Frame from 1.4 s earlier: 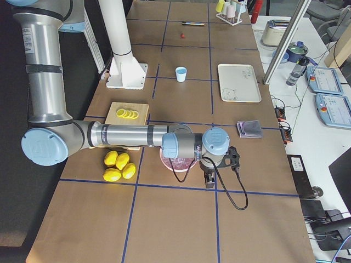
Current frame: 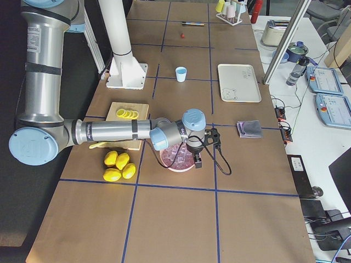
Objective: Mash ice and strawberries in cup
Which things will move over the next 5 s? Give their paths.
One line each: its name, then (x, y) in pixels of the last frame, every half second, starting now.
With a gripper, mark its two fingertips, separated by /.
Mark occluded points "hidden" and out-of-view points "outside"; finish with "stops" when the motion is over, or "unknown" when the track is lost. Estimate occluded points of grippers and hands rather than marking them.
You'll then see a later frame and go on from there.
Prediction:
clear ice cube: (184, 164) (184, 164) (184, 164) (184, 164) (184, 164) (184, 164) (184, 164) (184, 162) (187, 156) (189, 150) (201, 115)
robot's right gripper: (194, 149)/(197, 165) (189, 147)/(192, 159) (184, 149)/(187, 159) (182, 150)/(185, 160) (181, 154)/(183, 163) (180, 155)/(182, 164) (179, 156)/(181, 164) (180, 157)/(181, 163) (180, 160)/(181, 164) (185, 149)/(186, 154) (200, 112)/(201, 116)

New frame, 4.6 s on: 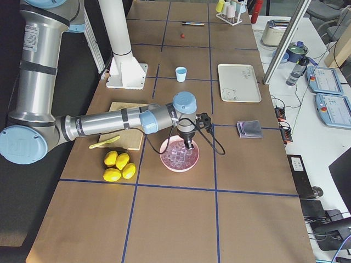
clear ice cube: (190, 149) (204, 107) (194, 87) (182, 70) hidden hidden hidden hidden hidden hidden hidden
robot's right gripper: (187, 143)/(188, 148) (201, 103)/(203, 107) (192, 77)/(193, 80) (181, 67)/(181, 70) (180, 65)/(181, 68) (181, 66)/(181, 68) (180, 64)/(181, 69) (181, 60)/(182, 69) (185, 69)/(187, 79) (189, 92)/(189, 104) (185, 121)/(184, 135)

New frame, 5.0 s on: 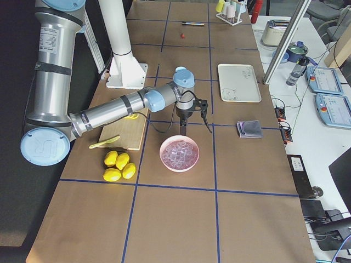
clear ice cube: (175, 156) (175, 156) (175, 156) (175, 156) (175, 156) (175, 156) (175, 156) (175, 153) (173, 148) (183, 125) (199, 94)
robot's right gripper: (185, 121)/(184, 135) (183, 135)/(180, 149) (182, 141)/(179, 154) (179, 144)/(177, 158) (177, 144)/(175, 156) (176, 146)/(174, 155) (175, 147)/(174, 155) (175, 150)/(174, 155) (174, 147)/(173, 150) (183, 127)/(183, 130) (197, 92)/(198, 95)

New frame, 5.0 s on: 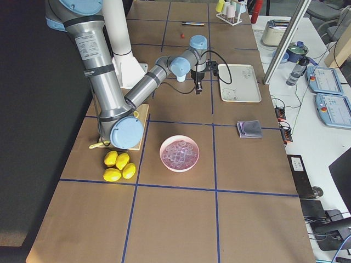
clear ice cube: (199, 93) (192, 84) (185, 75) (182, 71) hidden hidden hidden hidden hidden hidden hidden
robot's right gripper: (197, 92)/(198, 95) (192, 76)/(192, 79) (184, 71)/(184, 73) (181, 67)/(181, 70) (182, 66)/(182, 69) (181, 64)/(182, 70) (183, 66)/(185, 75) (191, 77)/(191, 88) (194, 101)/(192, 114) (192, 125)/(190, 140) (186, 138)/(184, 151)

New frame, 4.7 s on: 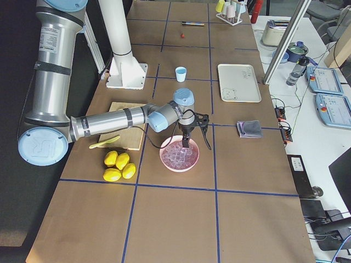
clear ice cube: (182, 156) (182, 156) (182, 156) (182, 156) (182, 156) (181, 153) (179, 149) (178, 145) (187, 123) (193, 100) (186, 84)
robot's right gripper: (189, 133)/(187, 146) (186, 141)/(183, 153) (186, 146)/(184, 156) (186, 146)/(184, 156) (184, 146)/(183, 156) (184, 146)/(183, 156) (183, 150)/(182, 154) (179, 143)/(179, 147) (188, 123)/(188, 127) (194, 90)/(194, 94) (185, 72)/(185, 75)

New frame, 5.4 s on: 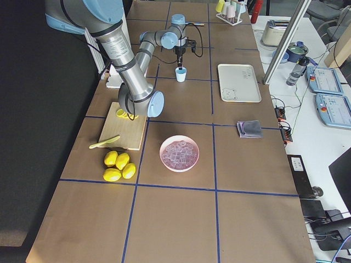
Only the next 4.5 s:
robot's left gripper: outside outside outside outside (193, 6)/(193, 10) (188, 17)/(188, 21) (184, 27)/(185, 32) (184, 32)/(184, 37) (183, 33)/(183, 39) (182, 34)/(182, 39)
robot's right gripper: (180, 67)/(180, 70) (181, 67)/(181, 69) (181, 67)/(181, 70) (182, 60)/(182, 68) (191, 59)/(191, 69) (202, 69)/(204, 80) (207, 84)/(211, 95) (207, 88)/(211, 99) stops

